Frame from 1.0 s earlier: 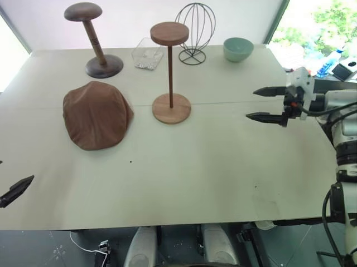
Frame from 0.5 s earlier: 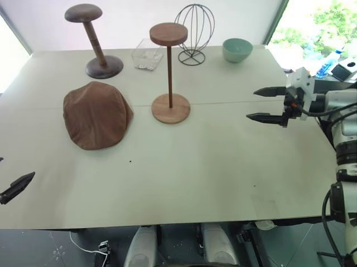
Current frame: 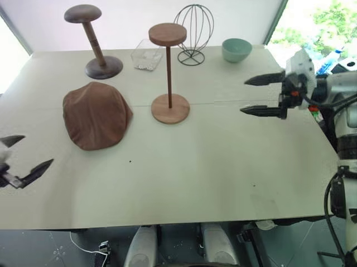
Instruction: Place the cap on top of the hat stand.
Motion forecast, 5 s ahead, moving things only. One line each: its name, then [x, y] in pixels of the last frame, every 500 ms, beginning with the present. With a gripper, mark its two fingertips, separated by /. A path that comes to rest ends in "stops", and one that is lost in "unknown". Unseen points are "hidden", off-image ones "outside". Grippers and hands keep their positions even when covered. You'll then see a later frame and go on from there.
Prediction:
brown flat cap: [97, 116] [100, 115] [102, 114] [101, 112] [99, 106] [89, 92] hidden [172, 42] [172, 55] stops
left gripper: [26, 136]/[54, 159] [56, 138]/[74, 162] [77, 126]/[88, 149] [88, 117]/[93, 134] [87, 113]/[89, 118] [74, 96]/[76, 100] outside [147, 35]/[148, 42] [143, 38]/[151, 63] [100, 48]/[125, 83] [94, 78]/[100, 105]
right gripper: [244, 83]/[240, 110] [219, 96]/[224, 127] [212, 92]/[212, 121] [208, 88]/[204, 115] [210, 84]/[205, 110] [226, 71]/[221, 98] [254, 45]/[248, 73] [256, 43]/[249, 71] [252, 45]/[244, 73] [232, 70]/[222, 104] [194, 63]/[177, 100]

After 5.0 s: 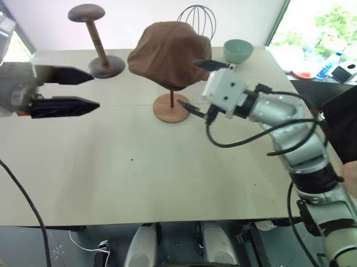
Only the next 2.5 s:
brown flat cap: [171, 55] [168, 53] [164, 51] [165, 52] stops
left gripper: [94, 78]/[100, 105] [97, 75]/[103, 102] [98, 67]/[105, 95] [95, 58]/[104, 85] [92, 47]/[103, 73] [90, 39]/[102, 63]
right gripper: [194, 63]/[177, 100] [174, 65]/[168, 87] [160, 64]/[162, 70] [166, 65]/[165, 78] [176, 68]/[170, 90] [191, 75]/[180, 105]

